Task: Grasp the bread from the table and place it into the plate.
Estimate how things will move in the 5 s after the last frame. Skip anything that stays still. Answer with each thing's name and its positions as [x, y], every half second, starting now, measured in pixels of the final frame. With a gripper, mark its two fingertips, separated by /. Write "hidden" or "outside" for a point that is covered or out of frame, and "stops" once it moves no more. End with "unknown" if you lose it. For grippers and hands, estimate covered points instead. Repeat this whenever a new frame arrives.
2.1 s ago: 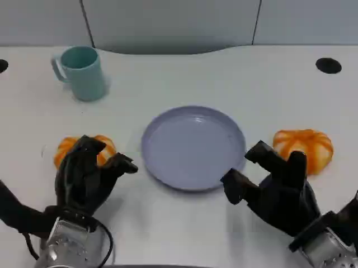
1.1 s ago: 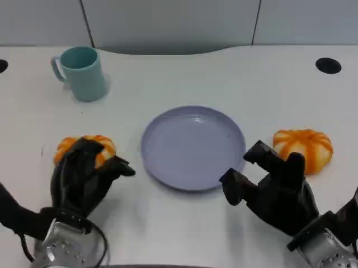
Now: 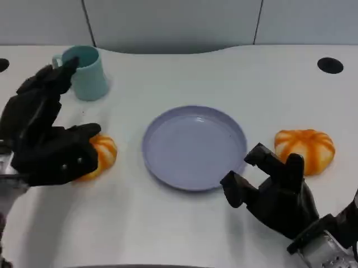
orange striped bread bun: [86, 157] [86, 157] [85, 157] [81, 160] [69, 170] [67, 175] [67, 175] [67, 175] [67, 174] [69, 173] [73, 172]
left gripper: [100, 128]/[77, 59] [104, 150]/[82, 99] [105, 165]/[95, 117] [101, 170]/[97, 135] [96, 165]/[93, 155] [95, 122]/[90, 115] [100, 97]/[98, 90] [92, 121]/[88, 106] [74, 154]/[62, 133] [79, 163]/[62, 151] [87, 163]/[70, 152]
right gripper: [295, 156]/[235, 205] [294, 162]/[234, 213] [298, 167]/[235, 216] [305, 170]/[239, 219] [313, 175]/[243, 224] [312, 170]/[242, 218] [311, 167]/[241, 215] [309, 167]/[241, 216] [307, 167]/[239, 217] [305, 167]/[238, 218] [310, 170]/[243, 220]

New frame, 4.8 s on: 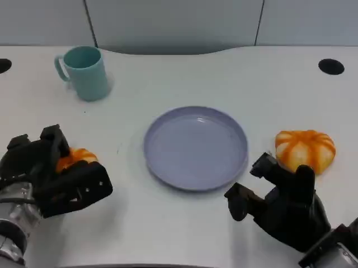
orange striped bread bun: [70, 173] [79, 171] [92, 166] [97, 165] stops
left gripper: [83, 163]/[66, 153] [94, 163]/[76, 151] [109, 158]/[93, 142] [112, 156]/[97, 141] [112, 152]/[98, 135] [113, 155]/[95, 137] [116, 156]/[101, 137] [116, 143]/[101, 124] [122, 140]/[106, 123] [129, 130]/[109, 125] [128, 126]/[106, 113]
right gripper: [305, 167]/[238, 218] [319, 174]/[250, 222] [326, 174]/[255, 221] [331, 172]/[259, 219] [330, 166]/[258, 213] [326, 167]/[253, 213] [321, 169]/[251, 216] [316, 169]/[245, 214] [314, 168]/[243, 214] stops

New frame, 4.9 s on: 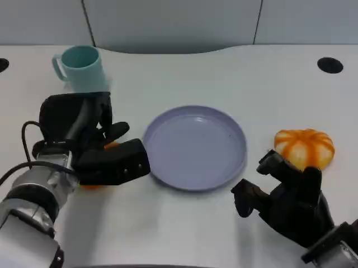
orange striped bread bun: [97, 164] [97, 164] [97, 164] [97, 164] [98, 163] [98, 163] [99, 161] [97, 129] [110, 104] [172, 112] [194, 131]
left gripper: [128, 126]/[107, 125] [125, 128]/[102, 68] [130, 142]/[108, 87] [130, 158]/[109, 111] [129, 165]/[107, 119] [127, 172]/[107, 131] [126, 165]/[113, 143] [123, 125]/[110, 108] [133, 96]/[122, 80] [187, 114]/[186, 91] [209, 141]/[215, 103]
right gripper: [313, 169]/[243, 215] [313, 168]/[243, 215] [310, 167]/[241, 214] [313, 172]/[244, 220] [322, 184]/[251, 232] [328, 192]/[256, 241] [323, 188]/[252, 236] [316, 179]/[246, 227] [308, 171]/[241, 219] [304, 167]/[236, 215] [302, 167]/[234, 215]

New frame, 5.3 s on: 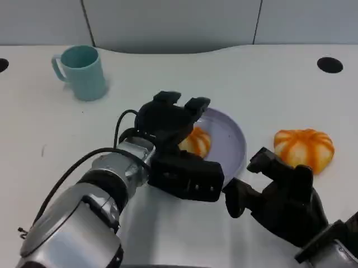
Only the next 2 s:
left gripper: [200, 160]/[208, 101] [123, 123]/[161, 92] [47, 87]/[115, 82] [39, 98]/[114, 100] [76, 118]/[141, 128]
right gripper: [303, 167]/[234, 216] [290, 164]/[224, 212] [278, 160]/[214, 208] [283, 153]/[219, 202] [302, 140]/[236, 190]

